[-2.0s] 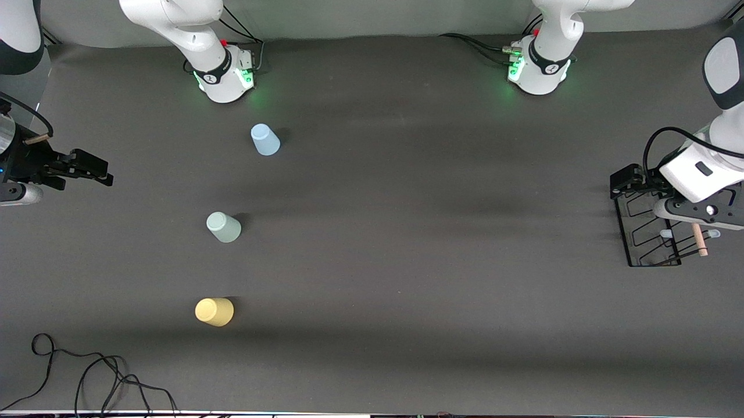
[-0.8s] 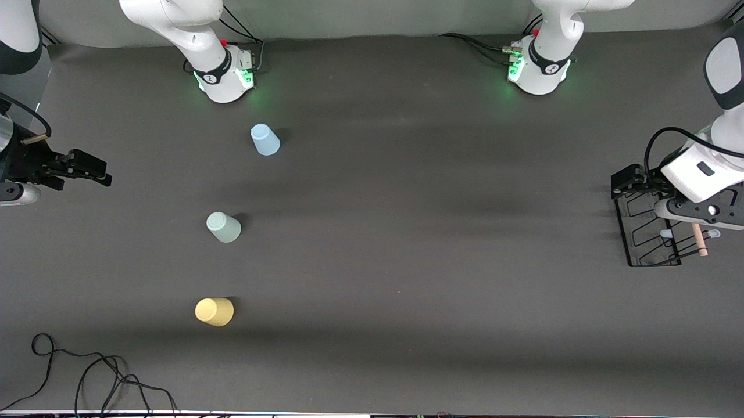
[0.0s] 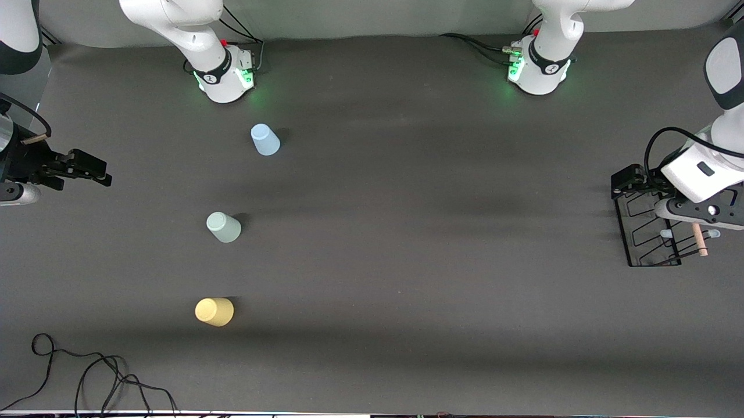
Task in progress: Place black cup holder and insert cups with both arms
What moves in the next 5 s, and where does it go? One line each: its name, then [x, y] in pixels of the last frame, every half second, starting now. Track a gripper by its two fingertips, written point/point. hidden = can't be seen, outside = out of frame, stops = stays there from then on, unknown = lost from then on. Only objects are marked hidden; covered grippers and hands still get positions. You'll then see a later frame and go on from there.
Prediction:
black wire cup holder with wooden handle: [663, 218] [663, 218] [663, 218] [663, 218] [663, 218] [660, 217] [664, 220] [665, 220] [608, 219] [502, 207] [418, 205]
robot's left gripper: [614, 195]/[661, 203] [624, 196]/[671, 202] [683, 188]/[732, 198] [707, 195]/outside [678, 208]/[716, 216] [679, 210]/[699, 215] [684, 212]/[690, 214] [691, 208]/[699, 209] [635, 213]/[643, 214] [505, 197]/[512, 197] [401, 188]/[408, 188]
robot's right gripper: [65, 186]/[108, 182] [65, 186]/[108, 182] [65, 186]/[108, 182] [65, 186]/[108, 182] [65, 186]/[109, 182] [65, 186]/[109, 183] [66, 186]/[109, 183] [66, 187]/[110, 183] [66, 187]/[110, 183] [71, 187]/[115, 183] [119, 175]/[159, 168]

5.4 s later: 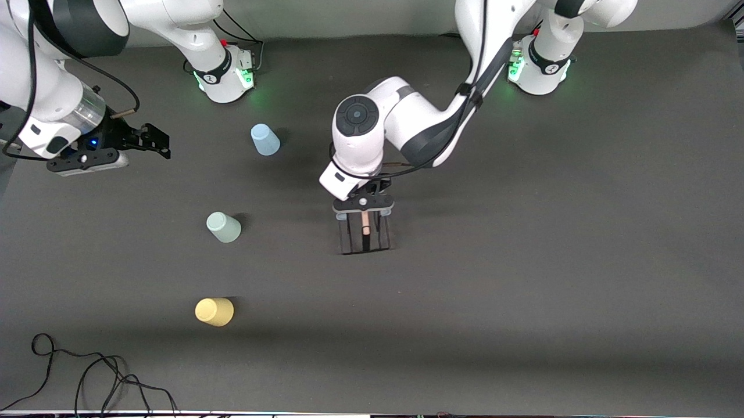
pale green cup: [223, 226] [223, 226] [223, 226] [223, 226] [219, 227] [200, 221] [180, 188] [260, 167] [320, 160] [332, 174] [335, 179]
robot's left gripper: [359, 195]/[365, 194] [348, 198]/[358, 197] [353, 197]/[390, 195] [488, 171]/[534, 175] [642, 173]/[694, 181] [656, 196]/[705, 204] [649, 181]/[699, 189] [637, 180]/[686, 186] stops
robot's right gripper: [129, 162]/[167, 156] [157, 192]/[191, 188] [186, 213]/[217, 211] [198, 223]/[227, 221] [205, 225]/[227, 223] [182, 217]/[205, 215] [158, 182]/[184, 184] [256, 140]/[276, 155] [317, 146]/[332, 163] [324, 163]/[338, 179] [326, 165]/[341, 183]

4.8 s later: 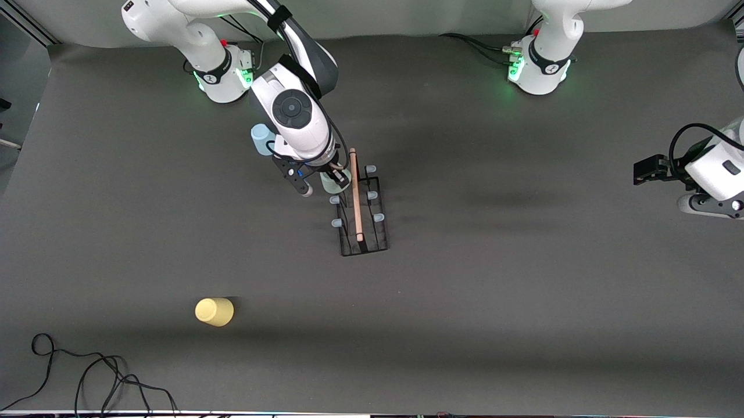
yellow cup: [214, 311] [214, 311] [214, 311] [214, 311] [214, 311] [213, 311] [212, 310] [209, 308] [172, 246] [250, 201] [317, 196]
robot's right gripper: [326, 166]/[340, 182] [321, 160]/[341, 184] [263, 162]/[292, 187] [145, 225]/[184, 234] [142, 280]/[180, 281] [182, 306]/[215, 306] [191, 308]/[221, 309] [192, 305]/[215, 305] [148, 242]/[175, 243] [235, 188]/[259, 202] [307, 182]/[326, 200]

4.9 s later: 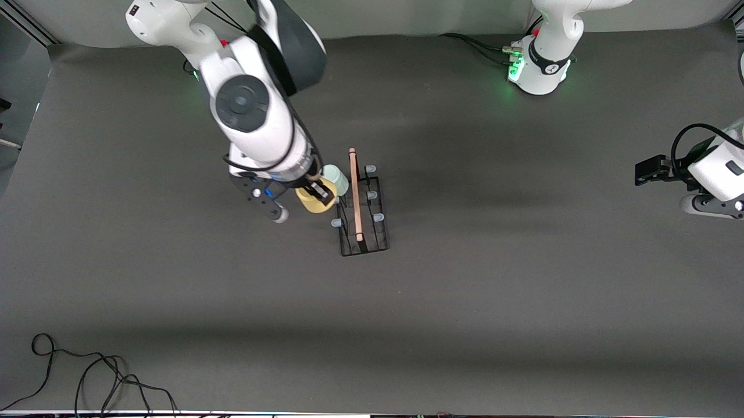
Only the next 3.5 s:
yellow cup: [316, 194] [325, 212] [332, 227] stops
robot's right gripper: [304, 180]/[323, 198] [315, 200]/[333, 217] [323, 214]/[339, 230] [324, 218]/[343, 236] [309, 189]/[336, 215] [233, 156]/[271, 174] [112, 165]/[153, 168] [56, 170]/[99, 168]

